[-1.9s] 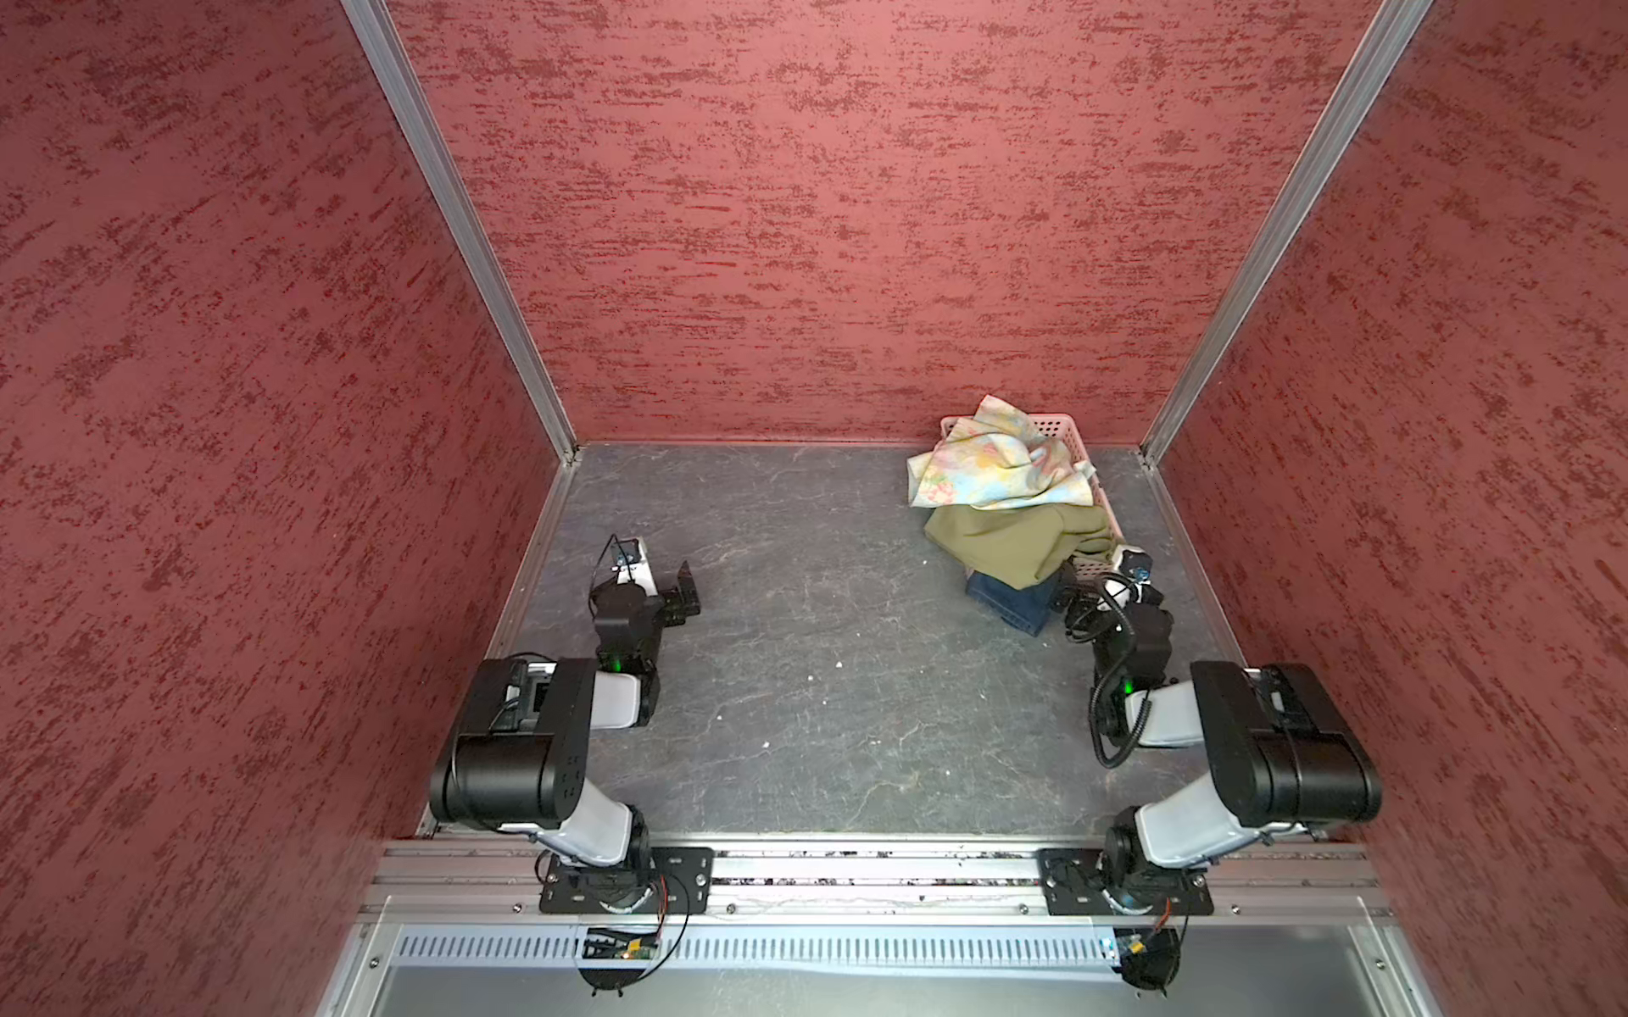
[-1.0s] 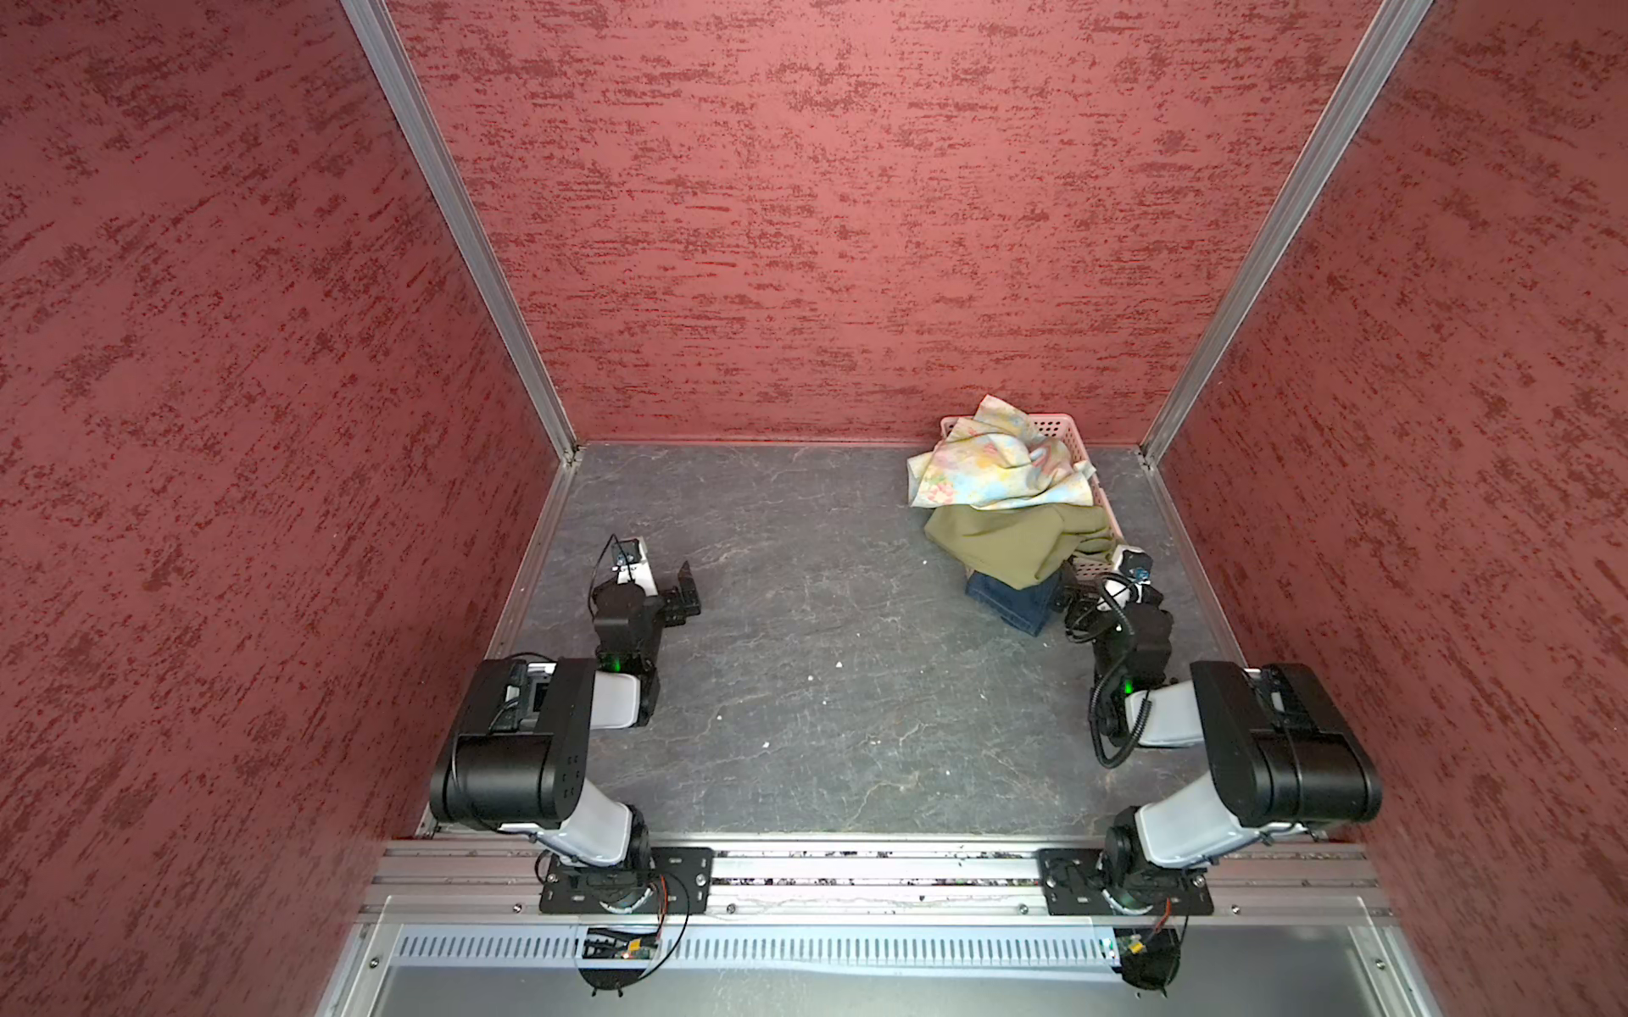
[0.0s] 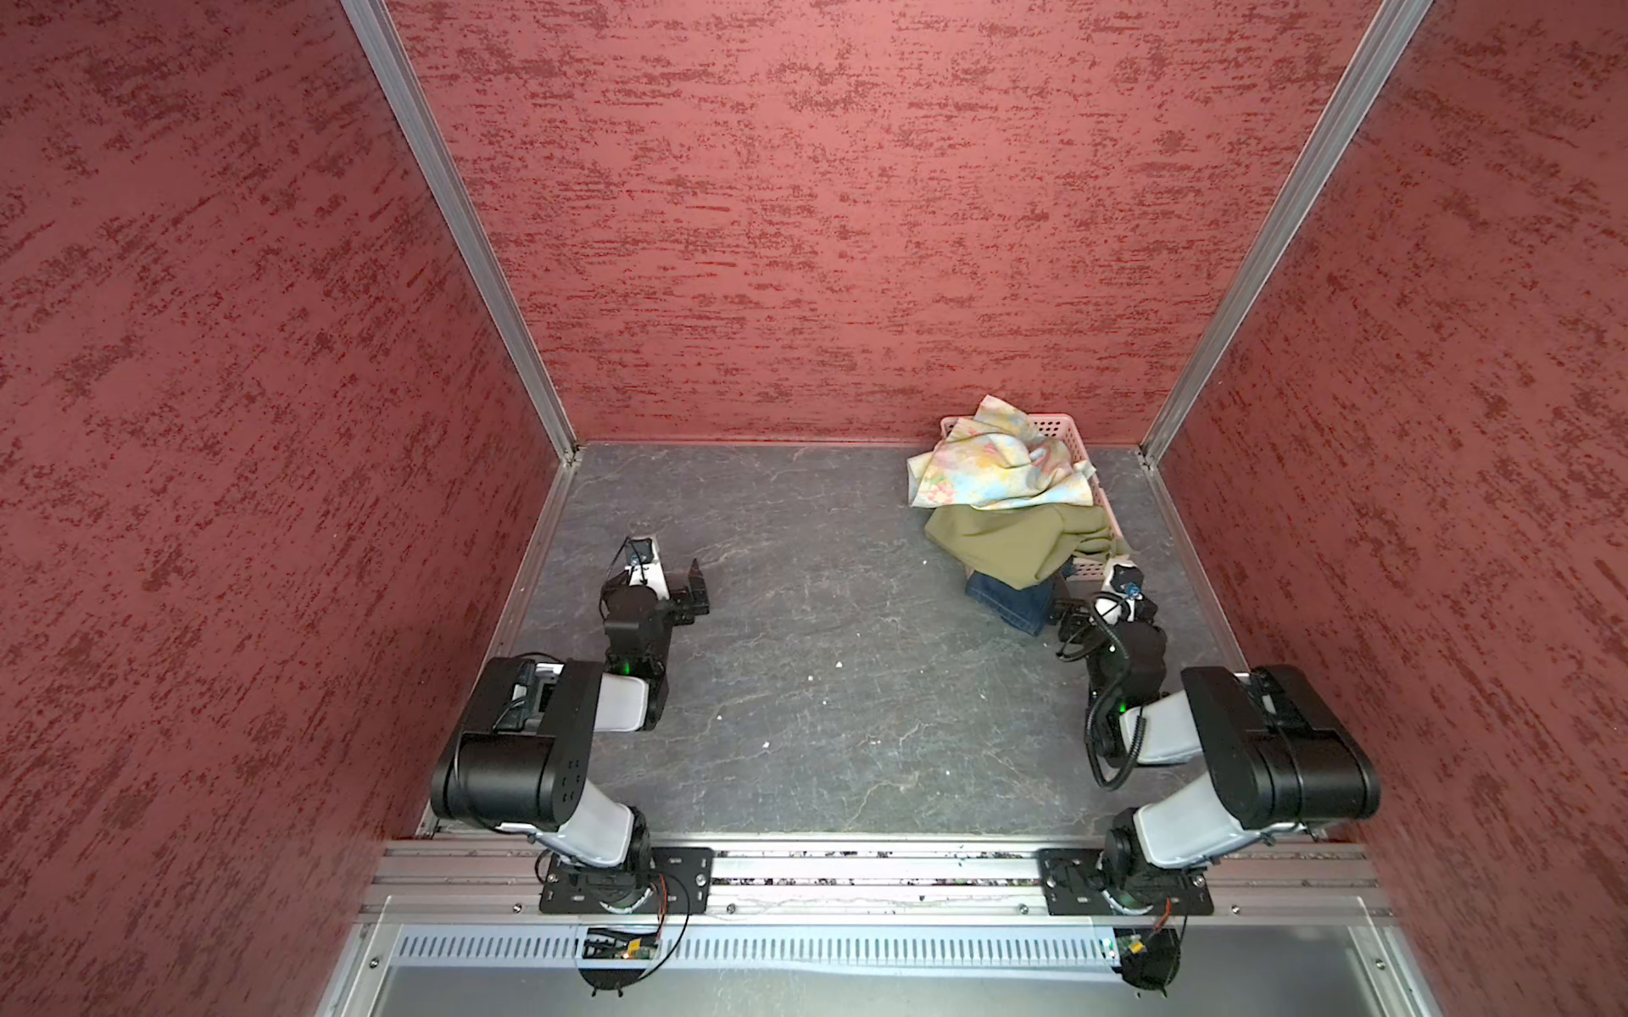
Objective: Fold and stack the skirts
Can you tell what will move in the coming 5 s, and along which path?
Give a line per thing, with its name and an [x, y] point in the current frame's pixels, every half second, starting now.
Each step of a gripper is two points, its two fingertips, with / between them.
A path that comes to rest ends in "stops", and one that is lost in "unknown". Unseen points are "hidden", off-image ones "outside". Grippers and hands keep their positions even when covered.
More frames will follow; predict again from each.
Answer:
pastel floral skirt: [1000, 463] [1000, 463] [1000, 463] [1000, 463] [993, 464] [958, 484] [913, 568] [867, 651] stops
robot's left gripper: [634, 569]/[695, 563] [601, 488]/[669, 471] [733, 545]/[787, 537] [747, 544]/[802, 538] [729, 548]/[783, 540] [645, 536]/[696, 506] [589, 566]/[627, 521] [643, 566]/[690, 535] [794, 585]/[845, 602] [911, 576]/[943, 606] [927, 576]/[928, 577]
robot's right gripper: [1058, 575]/[1121, 583] [1113, 520]/[1181, 544] [1032, 471]/[1086, 481] [931, 497]/[980, 490] [933, 471]/[949, 468] [910, 384]/[912, 384] [835, 434]/[837, 433] [886, 491]/[940, 490] [957, 549]/[1006, 558] [1005, 597]/[1042, 621] [998, 604]/[1028, 626]

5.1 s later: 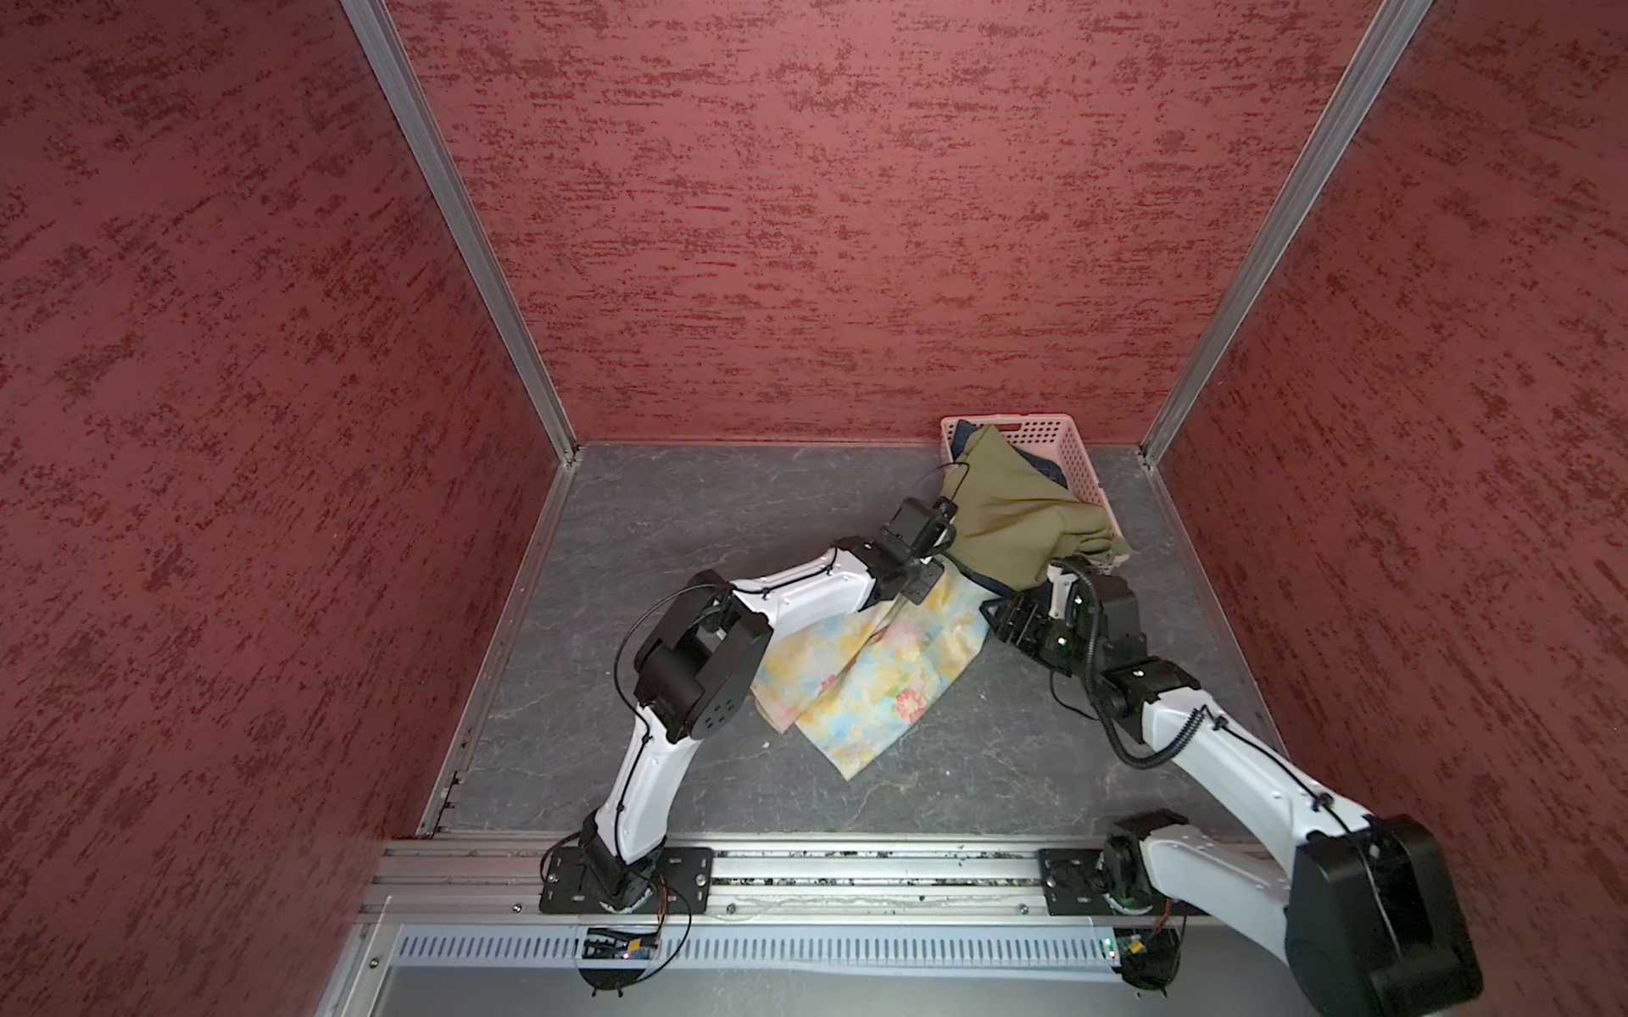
pastel floral skirt: [867, 651] [867, 653] [855, 592] [858, 582] [821, 616] [817, 631] stops
robot's left gripper: [917, 561]/[917, 561] [894, 535]/[895, 535] [781, 477]/[782, 477] [717, 541]/[717, 541] [685, 509]/[686, 508] [656, 532]/[698, 515] [662, 625]/[704, 610] [671, 665]/[695, 654] [686, 669]/[686, 668] [687, 640]/[688, 639] [691, 632]/[691, 632]
robot's right gripper: [980, 607]/[1011, 627] [969, 604]/[996, 616] [974, 554]/[975, 554] [1005, 519]/[1006, 518] [921, 484]/[922, 484] [871, 485]/[905, 486] [923, 558]/[962, 559] [935, 613]/[974, 618] [934, 616]/[974, 621] [936, 633]/[975, 635] [942, 663]/[979, 668]

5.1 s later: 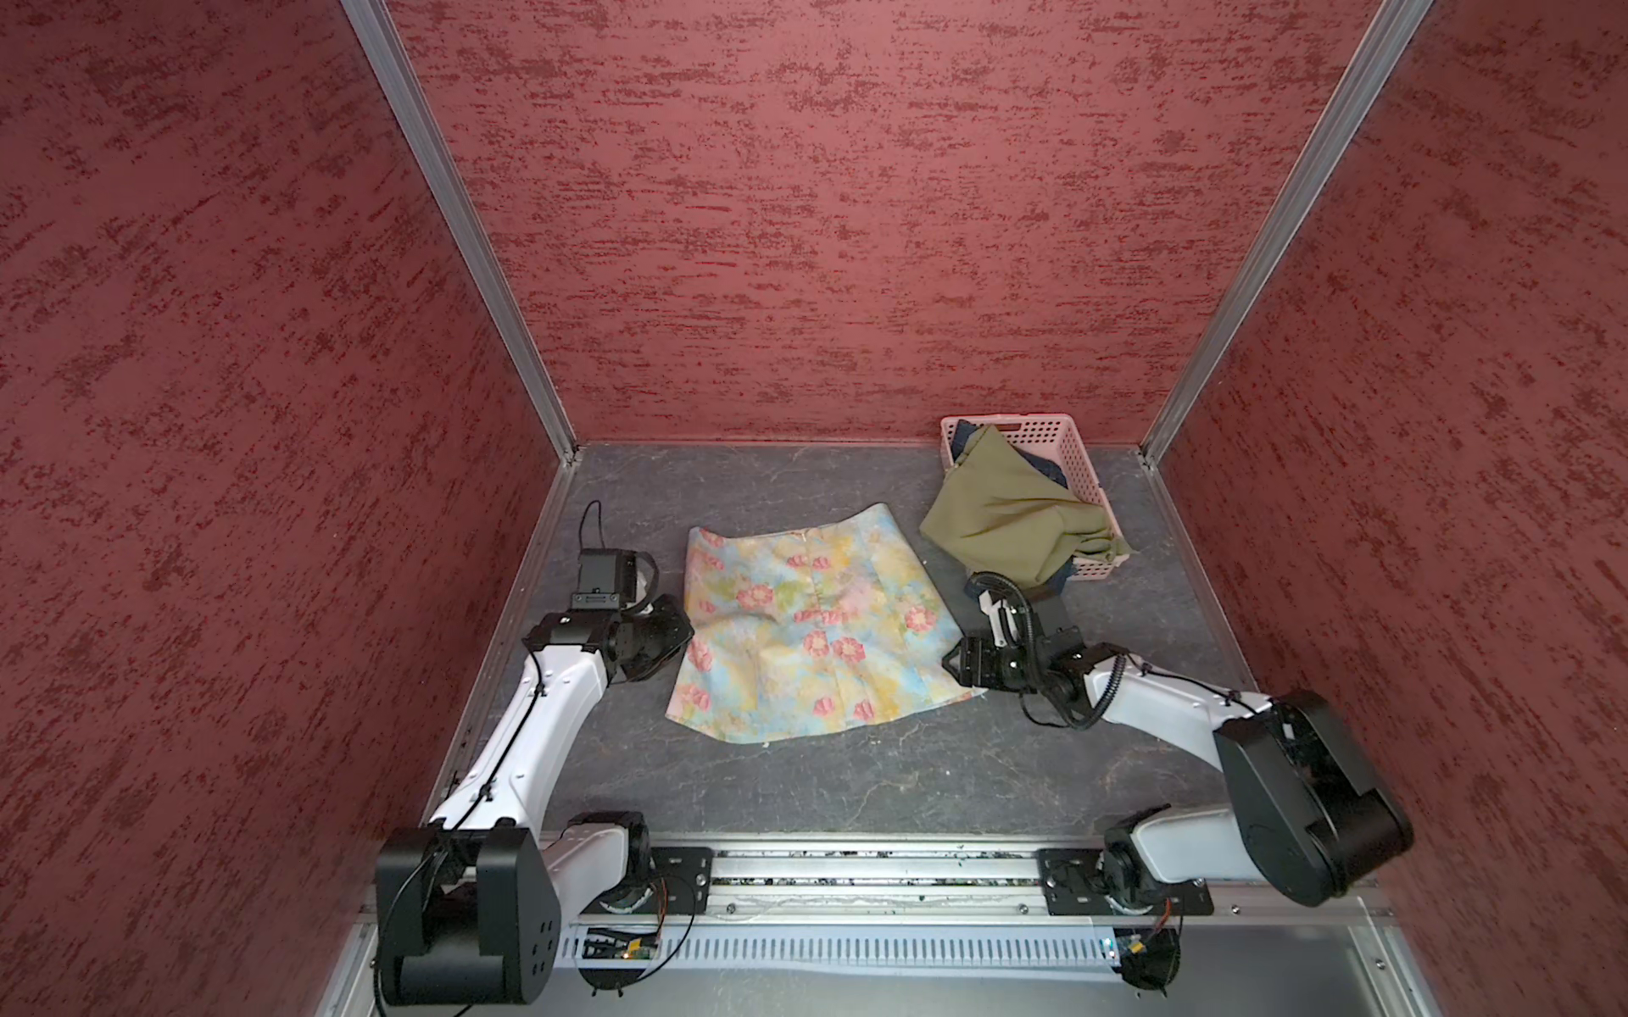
pastel floral skirt: [811, 631] [809, 633] [797, 633] [799, 626] [801, 618] [797, 617] [792, 616] stops
robot's left gripper: [689, 637]/[689, 637] [676, 662]/[677, 662] [633, 633]/[667, 601] [712, 526]/[754, 512] [760, 515]/[795, 510] [661, 552]/[698, 543] [669, 616]/[670, 616] [679, 653]/[684, 650] [634, 592]/[669, 572] [664, 583]/[666, 582] [654, 616]/[655, 615]
robot's right gripper: [943, 663]/[978, 668] [949, 664]/[968, 667] [949, 635]/[950, 635] [942, 578]/[943, 578] [937, 586]/[938, 586] [917, 551]/[918, 551] [902, 533]/[903, 533] [886, 529]/[887, 528] stops

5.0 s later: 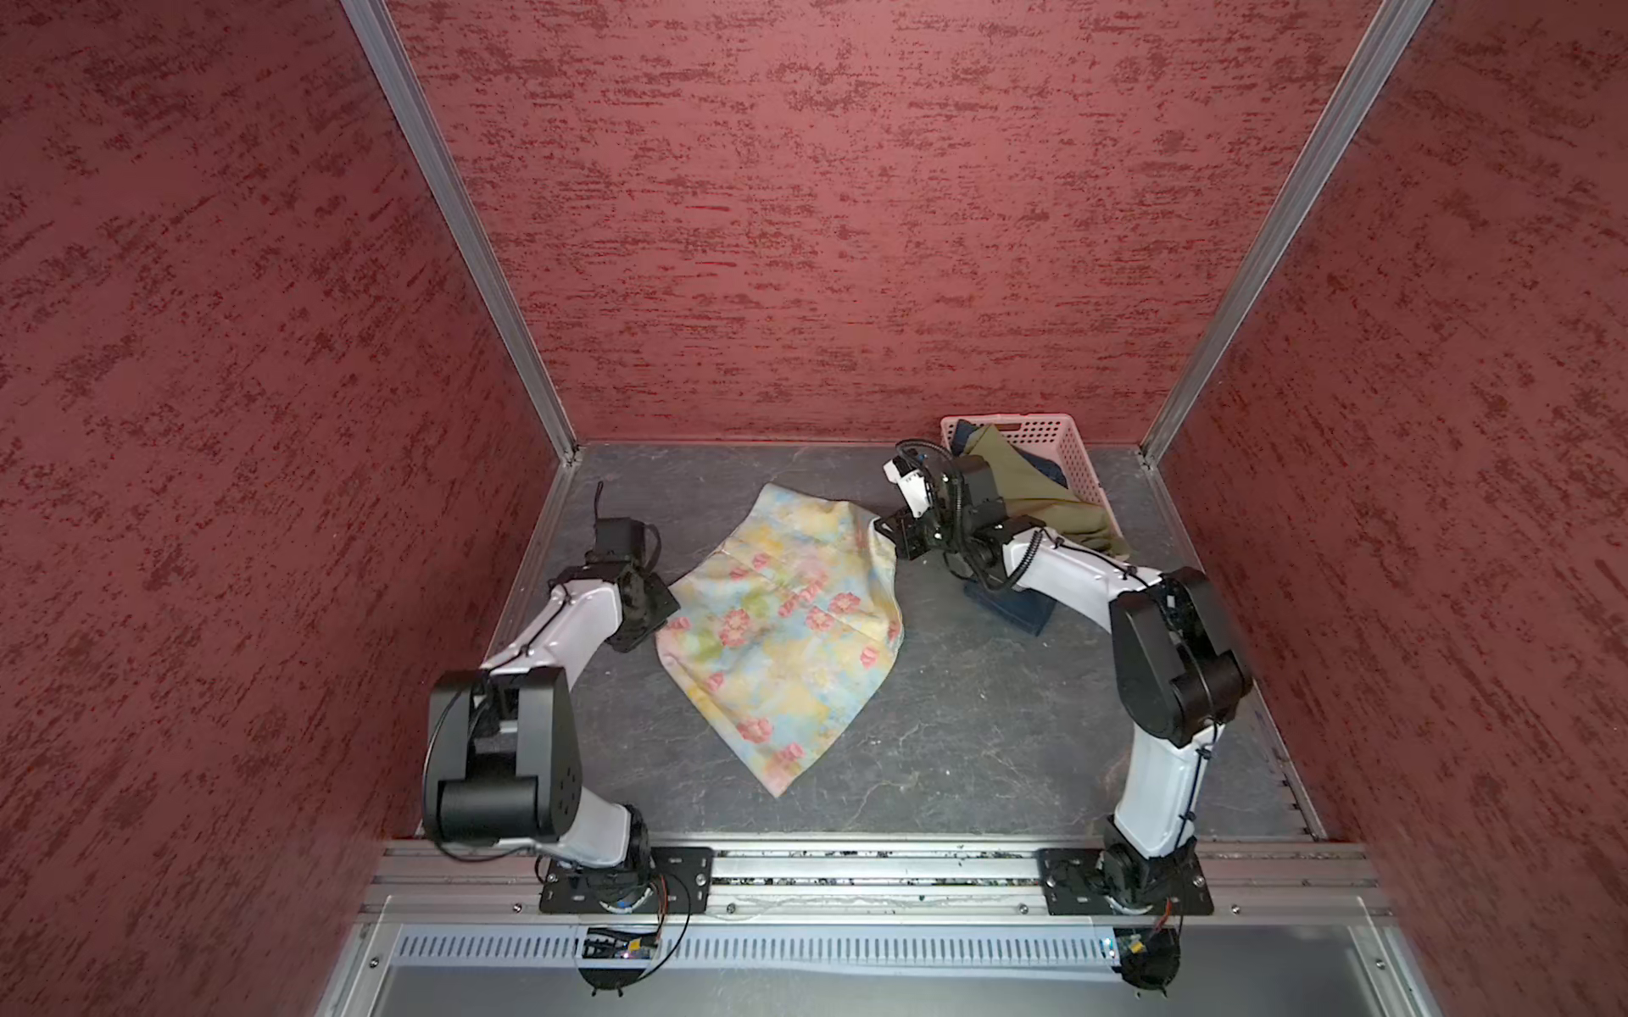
pastel floral skirt: [786, 625] [782, 639] [781, 641] [781, 641] [785, 640] [778, 625] [771, 589] [774, 612] [750, 639] stops
robot's left gripper: [654, 623]/[654, 622] [625, 607]/[666, 575] [706, 521]/[738, 505] [719, 519]/[745, 502] [741, 500]/[743, 498] [731, 488]/[731, 488] [683, 471]/[683, 471] [651, 521]/[651, 521] [640, 560]/[640, 560] [615, 609]/[622, 592] [583, 625]/[599, 586]
robot's right gripper: [875, 525]/[876, 525] [868, 516]/[869, 516] [864, 530]/[864, 530] [860, 528]/[861, 527] [860, 526]/[860, 525] [855, 498]/[856, 497] [856, 476]/[856, 475] [857, 517]/[858, 517] [832, 626]/[832, 626] [826, 661]/[827, 659] [834, 686]/[850, 661]

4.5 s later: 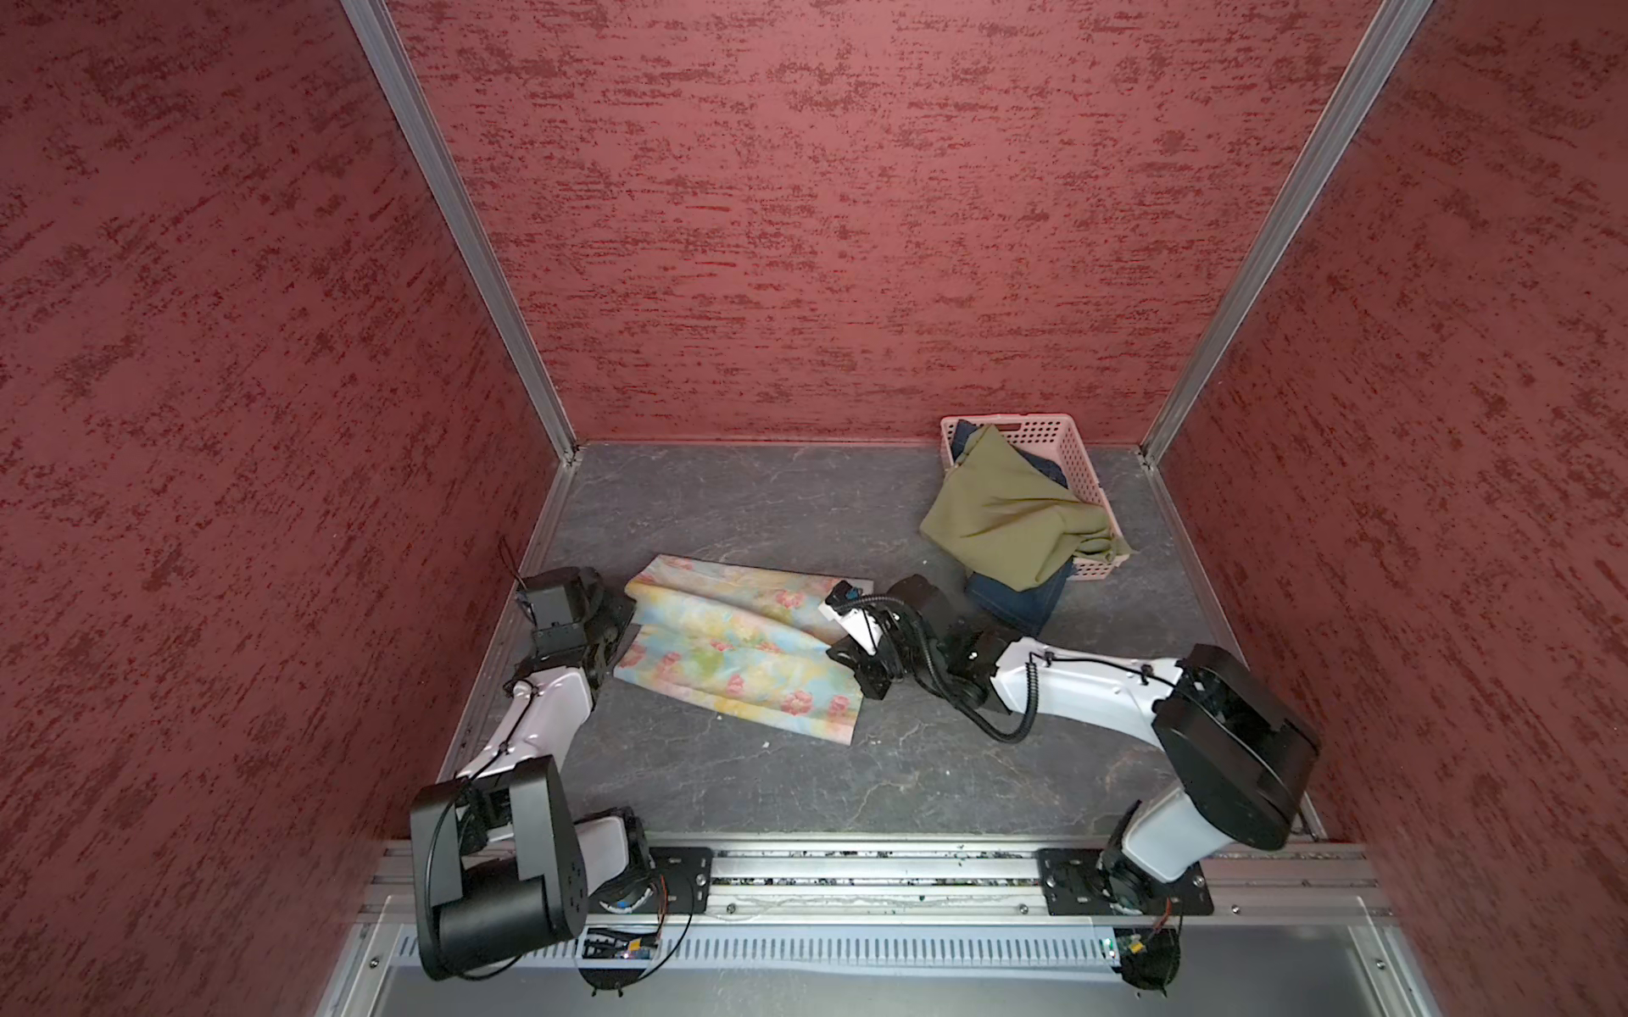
pastel floral skirt: [745, 646] [749, 647] [752, 648] [757, 641] [763, 629] [764, 628] [774, 621] [811, 590] stops
robot's left gripper: [619, 607]/[624, 594] [583, 626]/[599, 588] [618, 637]/[647, 604] [623, 644]/[656, 614] [636, 647]/[674, 619] [625, 657]/[661, 629] [651, 657]/[672, 641] [693, 638]/[717, 622] [667, 636]/[706, 607] [679, 645]/[705, 622] [689, 621]/[699, 614]
robot's right gripper: [827, 657]/[828, 656] [834, 690]/[849, 664] [850, 649]/[875, 641] [844, 604]/[869, 604] [866, 524]/[890, 529] [863, 575]/[888, 577] [852, 602]/[877, 603] [890, 544]/[916, 548] [903, 535]/[934, 538] [904, 588]/[932, 592] [903, 591]/[932, 595]

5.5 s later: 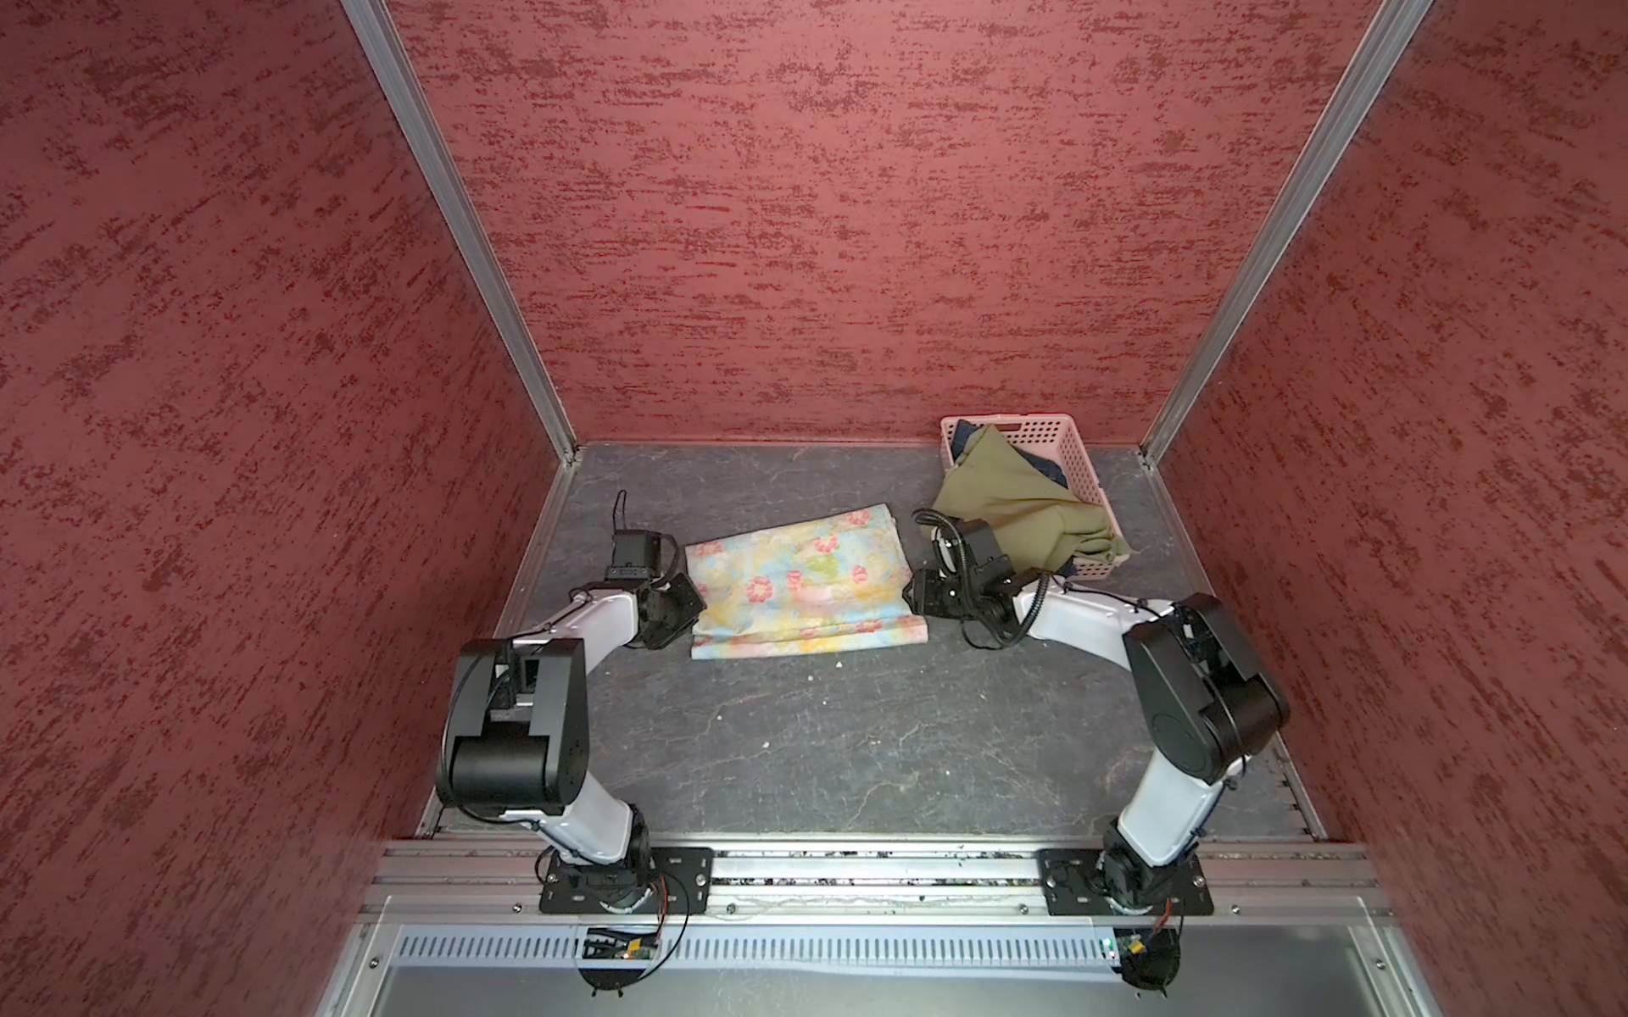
robot's left gripper: [696, 615]/[696, 614] [698, 615]/[699, 614] [700, 615]/[700, 614] [697, 579]/[698, 579] [686, 575]/[686, 575] [689, 620]/[690, 620] [694, 633]/[694, 633] [680, 590]/[681, 590] [686, 639]/[686, 638] [654, 632]/[687, 607] [677, 614]/[715, 594]
robot's right gripper: [905, 593]/[932, 597] [903, 595]/[916, 596] [906, 594]/[907, 594] [905, 563]/[906, 563] [921, 543]/[922, 543] [933, 602]/[933, 602] [932, 619]/[933, 619] [935, 565]/[935, 566] [940, 622]/[940, 622] [934, 630]/[962, 631] [914, 607]/[946, 609]

